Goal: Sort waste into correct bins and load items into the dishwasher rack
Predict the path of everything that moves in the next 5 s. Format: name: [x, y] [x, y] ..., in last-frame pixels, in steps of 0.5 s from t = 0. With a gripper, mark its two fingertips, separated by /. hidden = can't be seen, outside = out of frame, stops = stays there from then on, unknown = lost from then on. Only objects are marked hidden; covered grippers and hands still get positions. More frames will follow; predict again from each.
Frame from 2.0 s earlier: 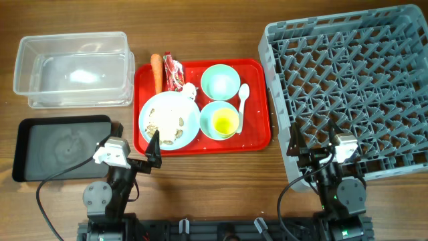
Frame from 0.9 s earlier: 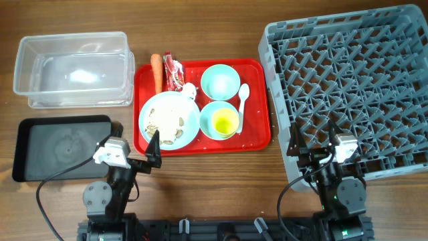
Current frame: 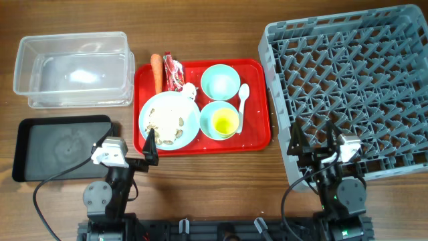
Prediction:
yellow cup: [225, 121] [225, 121] [225, 121] [225, 122] [226, 123] [222, 116] [203, 68] [211, 67] [267, 71] [310, 116] [308, 129]
left gripper: [113, 125]/[152, 129] [108, 113]/[147, 122] [147, 87]/[168, 102] [184, 75]/[192, 92] [215, 123]/[226, 123] [211, 118]/[222, 119] [188, 67]/[187, 76] [185, 64]/[183, 77] [189, 58]/[186, 65] [184, 66]/[182, 71] [162, 68]/[163, 75]
right gripper: [296, 121]/[329, 120] [308, 118]/[342, 112] [291, 90]/[306, 101] [277, 68]/[277, 92] [277, 68]/[277, 92] [277, 68]/[277, 92] [239, 67]/[241, 73] [226, 55]/[213, 81] [274, 63]/[272, 82] [300, 104]/[322, 117] [270, 106]/[288, 114]

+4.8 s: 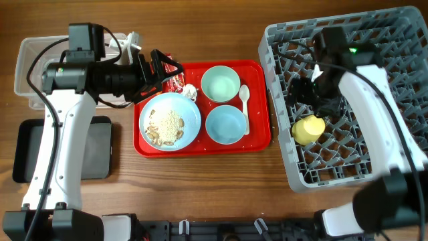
light blue bowl: [225, 125] [225, 125] hidden [340, 42] [338, 52] [337, 61] hidden hidden [320, 81] stops
mint green bowl: [220, 83] [220, 83] [220, 83] [220, 83] [220, 83] [220, 83] [223, 83] [227, 82] hidden [391, 59] [391, 60]
left gripper: [183, 66]/[181, 72] [131, 71]/[138, 80] [115, 77]/[123, 89] [102, 82]/[110, 96] stops
right gripper: [292, 100]/[317, 114] [237, 114]/[245, 114] [282, 75]/[290, 75] [325, 39]/[333, 39] [322, 50]/[329, 52] [304, 60]/[309, 71] [265, 68]/[267, 87] [251, 77]/[256, 87] [310, 64]/[317, 68] [385, 56]/[394, 55] [391, 63]/[400, 59]

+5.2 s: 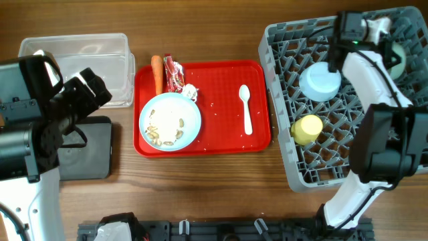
mint green bowl: [391, 60] hidden [360, 74] stops
white plastic spoon: [246, 108] [246, 108] [246, 108] [245, 109] [274, 91] [292, 80] hidden hidden hidden hidden hidden
left gripper: [102, 82]/[110, 96] [102, 82]/[110, 96] [102, 82]/[110, 96] [102, 82]/[110, 96] [102, 82]/[110, 96] [102, 82]/[110, 96] [102, 82]/[110, 96] [102, 82]/[110, 96] [102, 82]/[110, 96] [103, 80]/[112, 95] [181, 90]/[198, 90]
right gripper: [391, 64]/[400, 60] [342, 70]/[354, 68] [241, 102]/[254, 102] [241, 112]/[249, 112] [270, 94]/[278, 94] [289, 91]/[302, 89] [291, 110]/[319, 105] [294, 130]/[336, 120] [284, 133]/[324, 120] [279, 135]/[316, 120] [279, 135]/[316, 120]

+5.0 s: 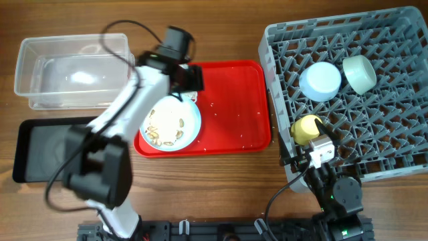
crumpled white napkin: [189, 92] [193, 84] [160, 80] [127, 76] hidden hidden hidden hidden [114, 75] stops
red foil wrapper: hidden hidden hidden [174, 73] [160, 72] [138, 72] [116, 71] hidden hidden hidden hidden
orange carrot: hidden hidden hidden [157, 74] [158, 74] [160, 74] [162, 74] [150, 74] [130, 74] hidden hidden
left gripper: [181, 90]/[198, 90] [188, 84]/[198, 85] [180, 83]/[191, 84] [171, 81]/[185, 83] [166, 78]/[179, 80] [163, 74]/[174, 75] [160, 69]/[170, 70] [146, 67]/[156, 68] [126, 66]/[135, 67] [144, 84]/[153, 84] [173, 106]/[181, 106]

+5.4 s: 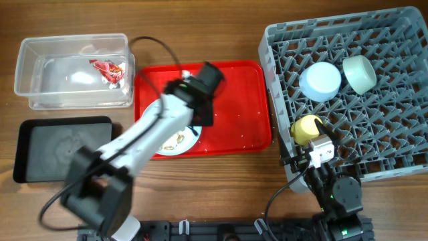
light blue plate: [171, 126] [169, 120] [163, 115] [141, 115] [92, 138] [63, 128] [123, 89] [200, 45] [259, 41] [278, 58] [278, 59]
rice and peanut scraps: [165, 131] [164, 126] [159, 121] [140, 123] [88, 149] [69, 155] [69, 155] [69, 155] [69, 155] [69, 155] hidden
left gripper: [195, 123]/[203, 123] [197, 122]/[204, 124] [191, 115]/[198, 117] [166, 105]/[173, 107] [94, 117]/[102, 112] [51, 119]/[56, 112] [113, 91]/[116, 91] [195, 47]/[197, 52] [258, 29]/[260, 33] [243, 54]/[254, 58] [163, 98]/[196, 100]

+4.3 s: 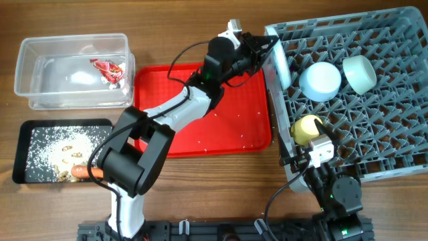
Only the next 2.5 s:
left gripper: [275, 37]/[278, 41] [195, 80]/[220, 83] [127, 118]/[170, 119] [113, 127]/[154, 128] [111, 128]/[148, 127] [112, 127]/[150, 126]

